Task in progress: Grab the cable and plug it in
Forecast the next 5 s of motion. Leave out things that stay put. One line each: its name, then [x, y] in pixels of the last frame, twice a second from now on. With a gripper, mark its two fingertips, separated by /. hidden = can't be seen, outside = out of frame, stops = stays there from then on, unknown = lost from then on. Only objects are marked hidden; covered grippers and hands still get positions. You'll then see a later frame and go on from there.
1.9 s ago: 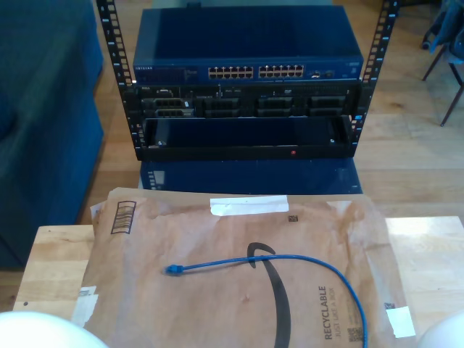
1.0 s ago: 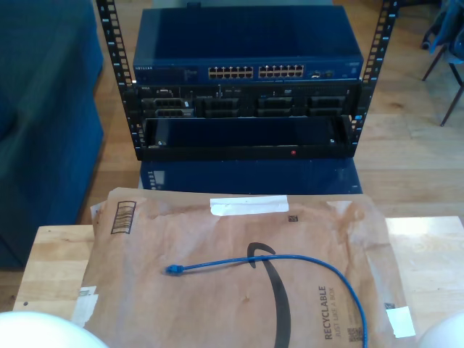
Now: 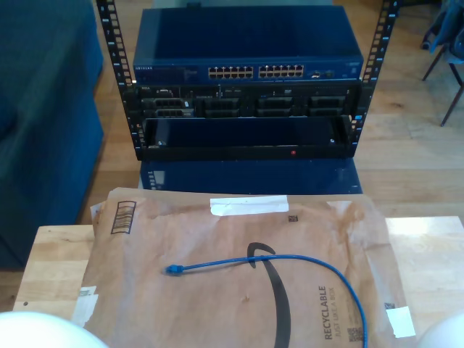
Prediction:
blue ethernet cable: [301, 265] [301, 265] [301, 265] [301, 265] [301, 265] [301, 265] [301, 265] [301, 265] [300, 264] [299, 264] [318, 252]
robot's left gripper: outside outside outside outside outside/[12, 251] [28, 290]/[45, 246] [90, 279]/[104, 239] [88, 279]/[102, 240] [89, 290]/[100, 251] [89, 290]/[100, 251] [95, 291]/[106, 253]
robot's right gripper: outside outside outside [463, 209]/outside [327, 164]/[335, 210] [272, 166]/[280, 212] [245, 221]/[254, 262] [226, 243]/[235, 283] [216, 253]/[224, 285] [215, 258]/[218, 273] [227, 238]/[228, 241]

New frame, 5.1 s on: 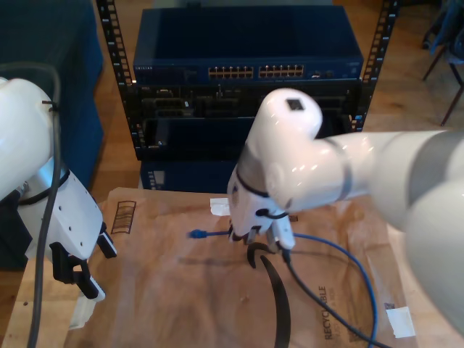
blue ethernet cable: [325, 249] [381, 241] [397, 241] [417, 211] [432, 191] [434, 178] [436, 177] [455, 189] [460, 194] [455, 185] [440, 176]
robot's left gripper: [98, 292]/[110, 254] [140, 250]/[149, 211] [198, 215]/[204, 174] [207, 181]/[214, 136] [241, 169]/[250, 123] [256, 128]/[267, 77] [258, 105]/[268, 52] [237, 68]/[246, 14] [246, 46]/outside [254, 48]/outside [277, 56]/[290, 4]
robot's right gripper: [237, 233]/[237, 237] [298, 216]/[299, 220] [321, 207]/[321, 211] [331, 136]/[331, 140] [353, 91]/[353, 96] [356, 71]/[356, 76] [359, 71]/[359, 76] [405, 90]/[405, 95] [409, 96]/[410, 101] [399, 84]/[399, 89] [386, 68]/[386, 73]

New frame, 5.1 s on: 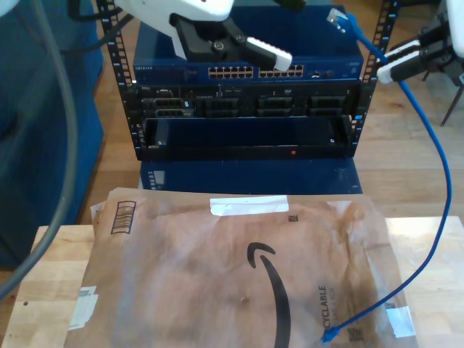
blue ethernet cable: [436, 174] [423, 171] [410, 167] [399, 167] [402, 171] [402, 171] [402, 170] [399, 171] [384, 173] [369, 176] [356, 177]
robot's left gripper: [278, 56]/[291, 4] [277, 49]/outside [277, 47]/outside [273, 50]/[285, 2] [281, 46]/[286, 22] [271, 34]/[275, 14] [276, 30]/[280, 16] [277, 37]/[280, 26] [279, 35]/[281, 29] [253, 26]/[255, 24] [244, 31]/[247, 30]
robot's right gripper: [385, 68]/[385, 72] [382, 59]/[382, 64] [346, 67]/[345, 71] [331, 62]/[331, 66] [331, 65]/[331, 69] [332, 66]/[331, 70] [331, 66]/[331, 71] [331, 66]/[331, 71] [336, 52]/[335, 78] outside/[360, 64] outside/[342, 43]

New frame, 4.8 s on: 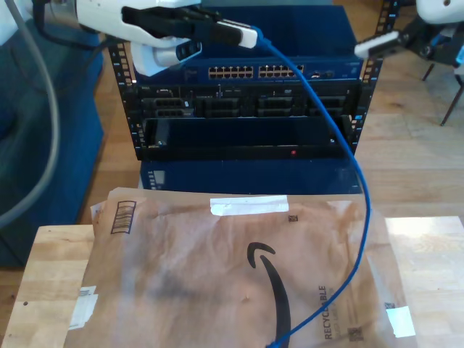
blue ethernet cable: [355, 178] [357, 175] [366, 162] [358, 159] [352, 156] [353, 155] [352, 157] [359, 149] [376, 147] [409, 152] [441, 157]
robot's left gripper: [245, 40]/[247, 39] [230, 31]/[233, 32] [219, 9]/[223, 10] [208, 1]/[213, 3] [207, 3]/[212, 5] [208, 5]/[213, 7] [207, 7]/[213, 9] [205, 7]/[211, 9] [205, 7]/[211, 9] [173, 5]/[218, 19] [125, 28]/[134, 33]
robot's right gripper: outside/[364, 45] outside/[326, 52] outside/[291, 39] outside/[272, 37] outside/[256, 49] outside/[230, 44] outside/[218, 33] outside/[220, 26] outside/[219, 16] [220, 0]/[219, 12] outside

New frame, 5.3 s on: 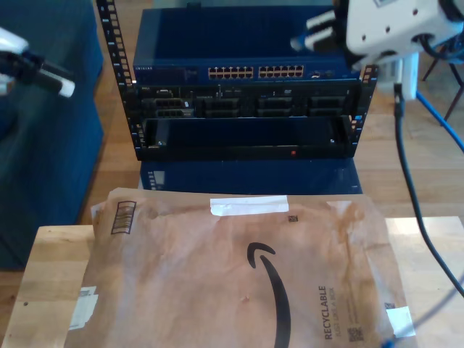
blue ethernet cable: [460, 159] [460, 173] [460, 187] [460, 204] [460, 213] [458, 206] [458, 204] [459, 206] [460, 210] [453, 206] [440, 193]
robot's left gripper: [66, 86]/[68, 79] outside outside outside outside outside outside outside stops
robot's right gripper: [316, 33]/[315, 41] [380, 150]/[381, 156] [395, 167]/[396, 172] [399, 187]/[400, 193] [401, 211]/[402, 217] [395, 195]/[396, 201] [388, 181]/[388, 187] [383, 173]/[383, 179] [394, 105]/[393, 112] [369, 89]/[369, 96] [365, 87]/[365, 94]

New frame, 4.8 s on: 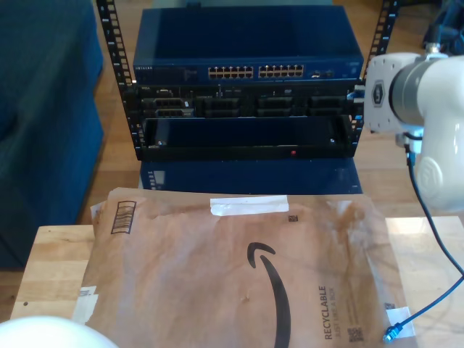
blue ethernet cable: [446, 203] [431, 177] [410, 178] [389, 178] [384, 182] [384, 187] [384, 193] [384, 189] [382, 189] stops
robot's right gripper: [366, 91]/[366, 98] [362, 56]/[361, 63] [354, 65]/[352, 70] [311, 68]/[310, 73] [309, 76]/[308, 80] [309, 84]/[308, 88] [305, 83]/[304, 87] [307, 78]/[307, 82] [303, 79]/[302, 83] stops

